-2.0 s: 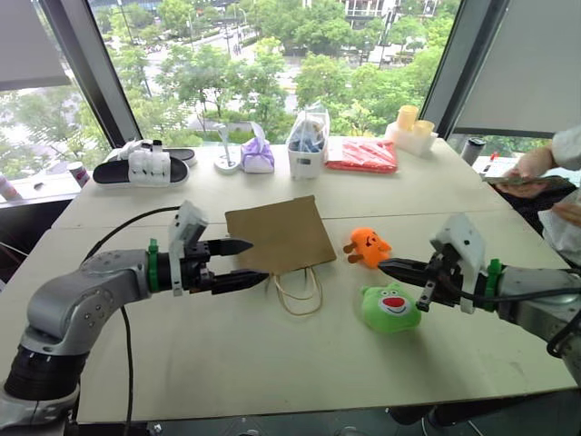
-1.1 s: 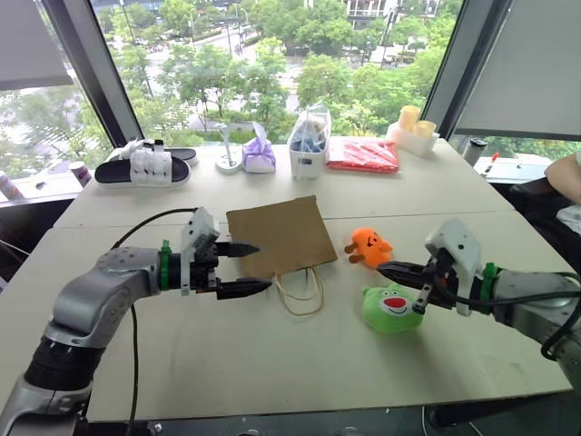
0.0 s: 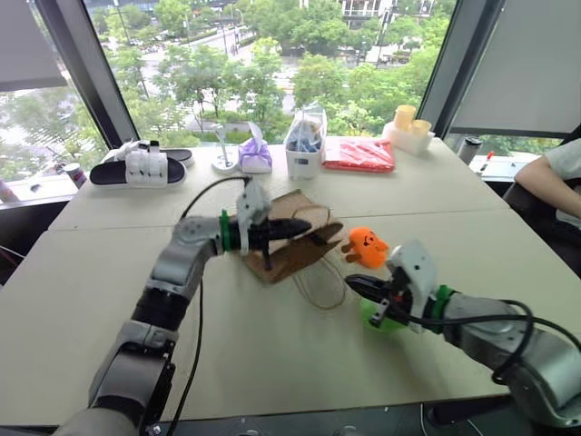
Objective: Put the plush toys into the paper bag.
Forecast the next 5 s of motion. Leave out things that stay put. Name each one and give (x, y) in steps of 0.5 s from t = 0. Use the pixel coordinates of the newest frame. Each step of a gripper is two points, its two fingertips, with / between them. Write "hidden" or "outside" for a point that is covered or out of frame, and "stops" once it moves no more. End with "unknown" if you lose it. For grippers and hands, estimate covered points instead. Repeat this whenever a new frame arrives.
brown paper bag: (286, 238) (282, 246) (280, 244) (280, 243) (282, 246) (284, 248) (283, 249) (282, 255) (272, 263) (266, 262) (264, 257)
green plush toy: (389, 307) (384, 306) (380, 305) (379, 304) (380, 304) (380, 304) (367, 272) (309, 260) (280, 271) (269, 270) (261, 267)
left gripper: (310, 224)/(310, 227) (310, 226)/(310, 229) (299, 213)/(299, 215) (293, 204)/(293, 207) (293, 209)/(293, 212) (292, 213)/(292, 216) (292, 213)/(292, 216) (300, 213)/(300, 216) (300, 216)/(300, 219) (287, 217)/(287, 220) (275, 218)/(275, 221)
right gripper: (346, 278)/(345, 281) (294, 256)/(292, 259) (295, 250)/(292, 254) (308, 237)/(306, 240) (338, 260)/(331, 270) (369, 283)/(355, 301) (370, 267)/(362, 281) (310, 255)/(304, 266) (284, 256)/(272, 276) (321, 244)/(302, 266) (369, 234)/(350, 250)

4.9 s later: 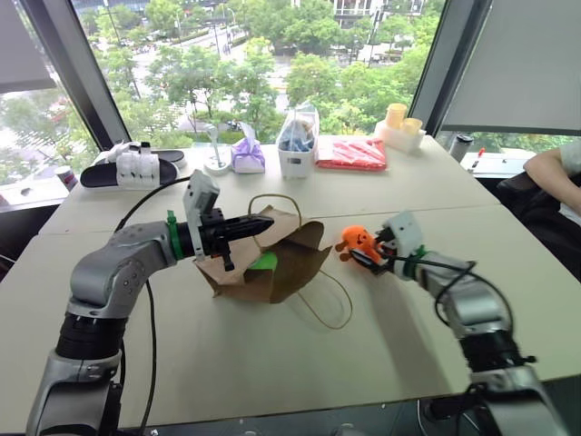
brown paper bag: (263, 257) (266, 259) (267, 260) (261, 258) (259, 257) (259, 257) (259, 257) (280, 240) (304, 249) (315, 255) (316, 254)
green plush toy: (261, 267) (263, 268) (266, 269) (264, 268) (261, 266) (260, 265) (260, 265) (277, 255) hidden hidden hidden
orange plush toy: (360, 245) (361, 237) (329, 248) (294, 248) (286, 251) (284, 253) (285, 253) (298, 232) hidden (338, 245) (338, 245)
left gripper: (274, 219)/(274, 222) (277, 215)/(277, 218) (280, 212)/(280, 216) (284, 214)/(284, 217) (279, 211)/(279, 214) (275, 208)/(275, 211) (276, 208)/(276, 211) (281, 187)/(281, 190) (288, 196)/(291, 200) (274, 194)/(286, 205) (256, 211)/(270, 227)
right gripper: (370, 234)/(349, 251) (365, 234)/(354, 245) (333, 245)/(325, 255) (293, 242)/(281, 253) (296, 237)/(274, 261) (341, 259)/(316, 285) (330, 272)/(324, 280) (331, 228)/(330, 231) (339, 219)/(337, 223) (358, 194)/(343, 210) (401, 207)/(377, 225)

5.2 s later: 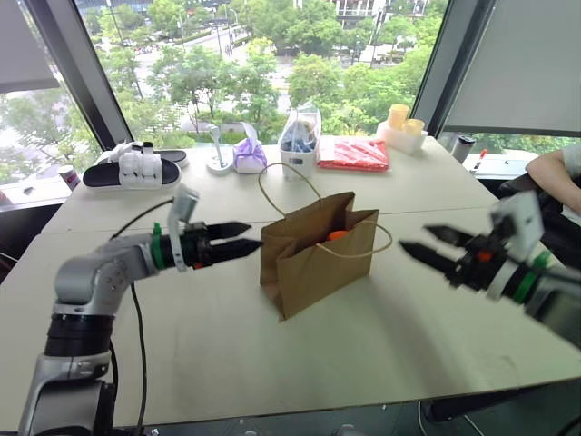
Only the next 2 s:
brown paper bag: (317, 254) (318, 254) (317, 253) (322, 256) (343, 231)
left gripper: (251, 226)/(263, 243) (263, 247)/(275, 272) (283, 247)/(302, 271) (296, 257)/(300, 259) (304, 223)/(307, 226)
right gripper: (423, 227)/(399, 243) (320, 260)/(318, 263) (304, 269)/(302, 272) (339, 276)/(337, 279) (394, 262)/(392, 264)

